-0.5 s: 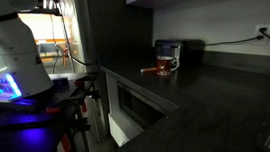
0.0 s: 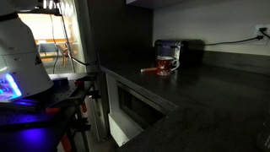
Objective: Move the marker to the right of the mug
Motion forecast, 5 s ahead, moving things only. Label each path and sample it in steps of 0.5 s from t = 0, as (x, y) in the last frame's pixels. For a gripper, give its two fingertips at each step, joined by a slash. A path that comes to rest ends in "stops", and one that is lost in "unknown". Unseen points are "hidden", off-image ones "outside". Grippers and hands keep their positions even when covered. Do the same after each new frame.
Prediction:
orange marker with white end: (150, 70) (150, 70) (150, 70) (150, 70) (150, 70) (150, 70) (148, 66) (148, 55) (161, 54) (170, 56) (163, 72)
gripper: outside (124, 7)/(120, 11) (139, 40)/(133, 39) (150, 59)/(143, 55) (148, 70)/(141, 65) (146, 72)/(142, 69) (146, 70)/(144, 69) (143, 54)/(142, 53) (162, 39)/(160, 39) (160, 61)/(159, 60) (159, 74)/(158, 73)

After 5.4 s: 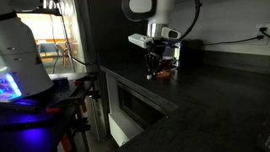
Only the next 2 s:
orange marker with white end: (159, 76) (155, 79) (157, 81) (159, 82) (160, 83)
gripper: (154, 79)/(152, 77) (150, 85)/(147, 83) (154, 84)/(151, 82) (158, 86)/(155, 84) (164, 83)/(153, 78)

